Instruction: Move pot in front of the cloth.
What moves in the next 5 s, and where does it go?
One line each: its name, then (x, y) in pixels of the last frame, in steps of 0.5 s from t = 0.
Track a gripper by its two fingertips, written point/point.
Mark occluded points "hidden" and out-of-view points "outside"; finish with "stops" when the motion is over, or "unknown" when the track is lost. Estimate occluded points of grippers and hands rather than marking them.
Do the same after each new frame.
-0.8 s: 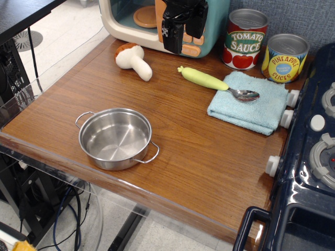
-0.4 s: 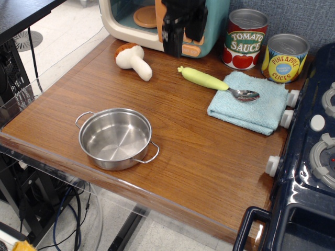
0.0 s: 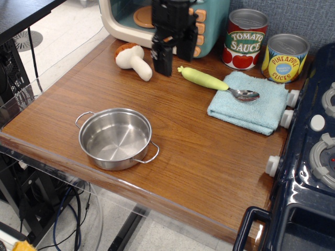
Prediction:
steel pot with two handles: (116, 139) (116, 139) (116, 139) (116, 139) (117, 139) (119, 136) (130, 126) (153, 125) (176, 123) (208, 137) (225, 140)
black robot gripper: (164, 75)/(187, 61) (136, 88)/(169, 73) (91, 115)/(132, 104) (58, 139)/(102, 133) (65, 147)/(98, 143) (78, 150)/(97, 146) (92, 142)/(104, 138) (114, 137)/(124, 133) (136, 132)/(145, 129) (168, 146)/(178, 142) (186, 152)/(196, 148)

